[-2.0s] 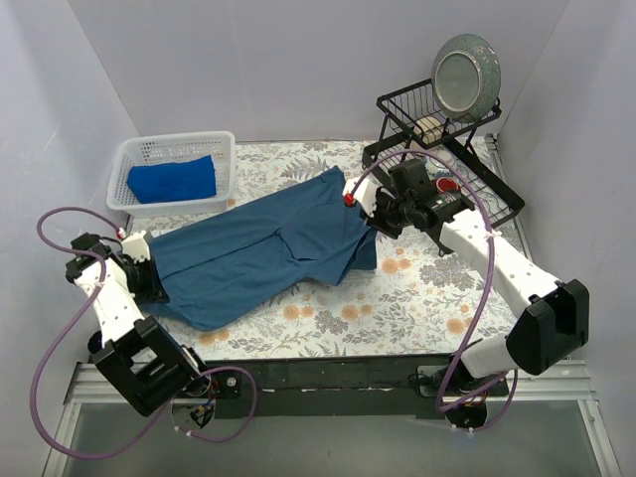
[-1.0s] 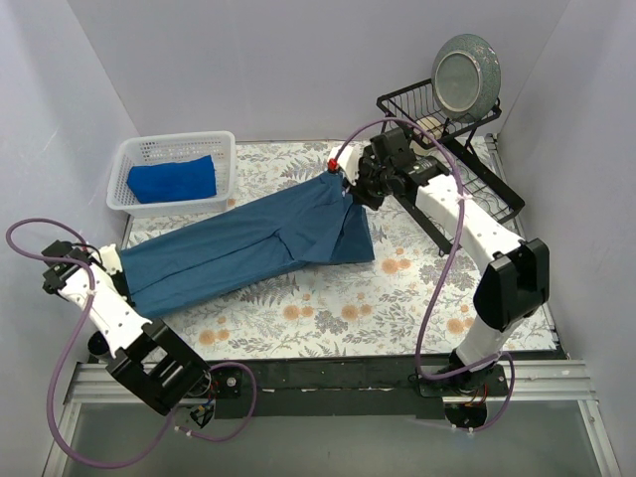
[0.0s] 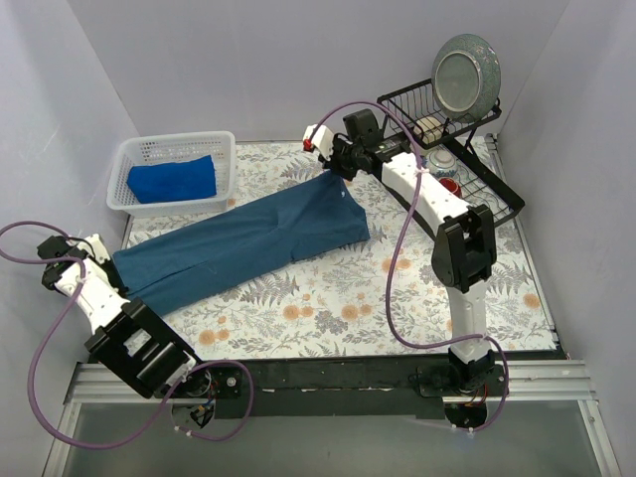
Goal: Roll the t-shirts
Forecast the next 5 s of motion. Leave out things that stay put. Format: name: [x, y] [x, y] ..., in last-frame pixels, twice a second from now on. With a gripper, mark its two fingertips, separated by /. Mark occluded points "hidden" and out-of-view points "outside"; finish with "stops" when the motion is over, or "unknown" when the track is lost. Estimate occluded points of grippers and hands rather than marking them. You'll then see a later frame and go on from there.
robot's left gripper: [123, 302]/[125, 300] [115, 298]/[118, 296] [117, 281]/[120, 280] [107, 277]/[114, 274] [128, 252]/[145, 249] [147, 286]/[157, 286] [148, 299]/[158, 299] [151, 309]/[160, 311] [160, 308]/[174, 311] [260, 194]/[270, 199] [282, 213]/[291, 214]
robot's right gripper: [333, 169]/[333, 169] [322, 167]/[322, 167] [320, 163]/[320, 163] [319, 166]/[320, 164] [341, 195]/[349, 181] [357, 233]/[363, 220] [356, 235]/[357, 233] [367, 240]/[367, 240] [387, 248]/[388, 241] [376, 224]/[380, 213] [373, 223]/[377, 212]

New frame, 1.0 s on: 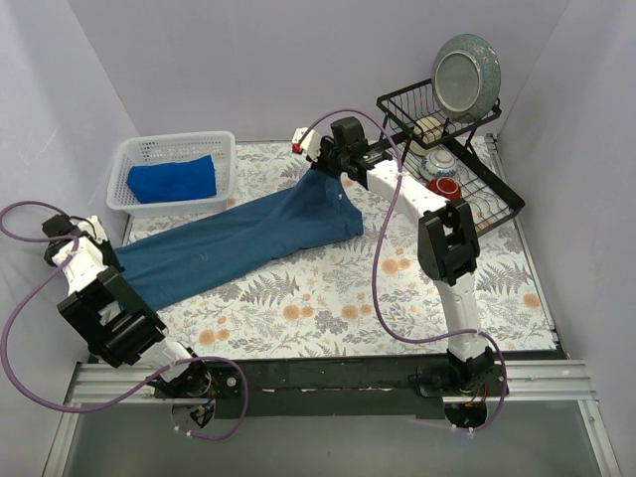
robot's left gripper: [117, 281]/[120, 280] [107, 277]/[114, 274] [128, 252]/[145, 249] [147, 286]/[157, 286] [148, 299]/[158, 299] [151, 309]/[160, 311] [160, 308]/[174, 311] [260, 194]/[270, 199] [282, 213]/[291, 214] [293, 216]/[301, 217] [300, 213]/[301, 214]
robot's right gripper: [320, 163]/[320, 163] [319, 166]/[320, 164] [341, 195]/[349, 181] [357, 233]/[363, 220] [356, 235]/[357, 233] [367, 240]/[367, 240] [387, 248]/[388, 241] [376, 224]/[380, 213] [373, 223]/[377, 212] [372, 226]/[376, 216] [372, 230]/[375, 220]

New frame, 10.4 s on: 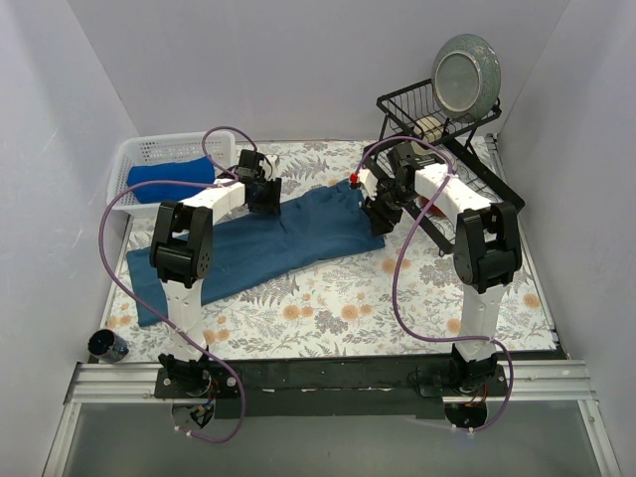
teal blue t-shirt: [254, 248] [256, 248] [257, 248] [259, 248] [260, 248] [262, 248] [264, 248] [266, 249] [271, 250] [276, 251] [280, 252]
robot's left gripper: [271, 212]/[281, 213] [280, 215]/[284, 215] [278, 209]/[280, 209] [279, 209]/[286, 209] [279, 213]/[281, 213] [269, 211]/[275, 212] [222, 246]/[224, 247] [222, 285]/[224, 286] [266, 308]/[267, 310] [276, 283]/[277, 285] [269, 312]/[270, 313]
robot's right gripper: [373, 236]/[376, 227] [373, 236]/[377, 227] [374, 236]/[377, 227] [374, 237]/[378, 228] [374, 237]/[378, 228] [374, 238]/[377, 229] [357, 225]/[360, 216] [337, 227]/[337, 226] [308, 191]/[308, 190] [326, 170]/[327, 167] [312, 201]/[313, 200]

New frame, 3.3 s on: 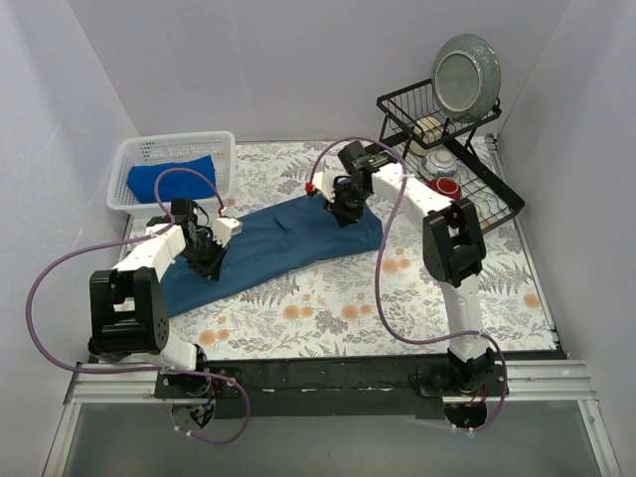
teal blue t-shirt: [264, 248] [269, 249] [273, 250] [278, 251] [282, 252] [287, 253] [292, 254] [296, 255] [301, 256] stops
robot's left gripper: [218, 277]/[219, 278] [239, 294]/[240, 295] [284, 287]/[285, 289] [262, 306]/[263, 308] [292, 309]/[292, 311] [342, 290]/[343, 292] [300, 243]/[320, 263] [249, 307]/[273, 297] [249, 336]/[270, 325] [254, 363]/[276, 353] [257, 359]/[274, 351]
robot's right gripper: [341, 225]/[341, 223] [331, 209]/[331, 208] [310, 182]/[310, 181] [315, 177]/[316, 175] [312, 197]/[312, 196] [314, 169]/[314, 169] [332, 147]/[344, 131] [342, 304]/[350, 288] [351, 349]/[362, 345] [347, 344]/[358, 343] [345, 352]/[354, 352]

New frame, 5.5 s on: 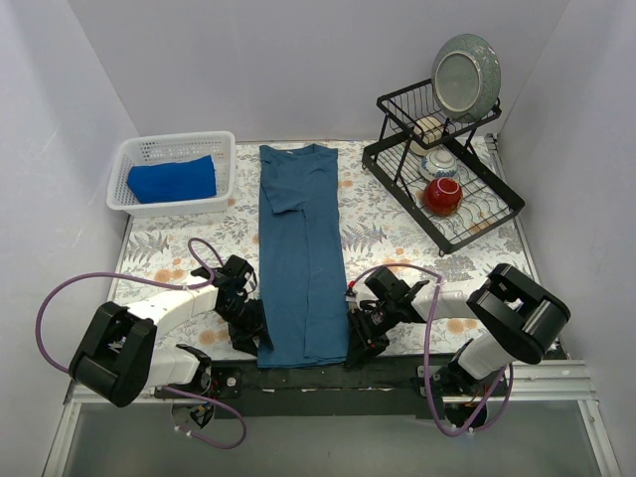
teal blue t-shirt: [302, 256] [303, 256] [303, 255] [301, 247] [299, 237] [297, 235] [297, 232] stops
robot's left gripper: [260, 354]/[273, 348] [259, 355]/[272, 349] [270, 355]/[272, 354] [267, 333]/[269, 332] [260, 310]/[261, 309] [257, 307]/[260, 303] [255, 293]/[257, 291] [251, 284]/[254, 280] [253, 274]/[255, 272] [263, 282]/[265, 280] [262, 271]/[265, 279]
robot's right gripper: [346, 362]/[353, 363] [346, 357]/[353, 358] [350, 353]/[350, 353] [347, 334]/[347, 334] [342, 317]/[342, 317] [331, 300]/[331, 300] [328, 291]/[328, 291] [331, 285]/[331, 285] [331, 278]/[335, 276] [315, 293]/[316, 291] [314, 249]/[315, 248]

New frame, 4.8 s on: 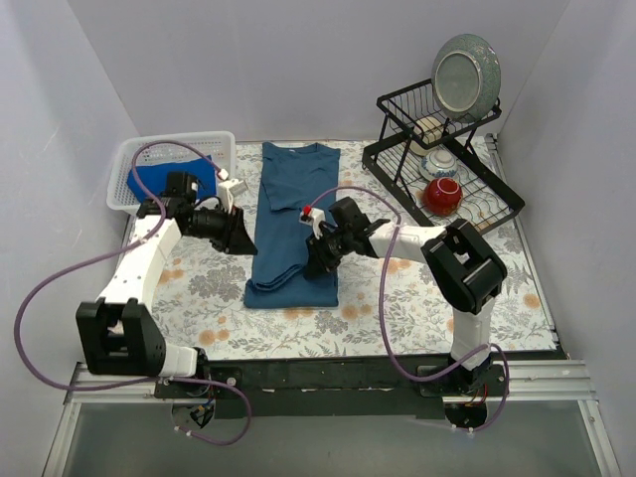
teal blue t-shirt: [296, 227] [296, 227] [296, 227] [296, 227] [296, 227] [296, 225] [295, 223] [296, 227] [300, 229] [304, 238] [304, 240]
robot's left gripper: [255, 250]/[259, 252] [273, 284]/[274, 305] [269, 295]/[266, 319] [268, 305]/[268, 307] [276, 300]/[276, 303] [274, 294]/[274, 296] [268, 283]/[272, 314] [272, 295]/[273, 318] [271, 292]/[271, 295] [273, 306]/[273, 308] [273, 292]/[273, 293]
robot's right gripper: [306, 274]/[307, 273] [323, 250]/[328, 247] [334, 263]/[339, 258] [329, 301]/[333, 281] [315, 313]/[315, 286] [317, 300]/[319, 285] [315, 288]/[315, 287] [316, 293]/[316, 293] [325, 298]/[325, 297] [334, 305]/[334, 304] [332, 295]/[332, 294]

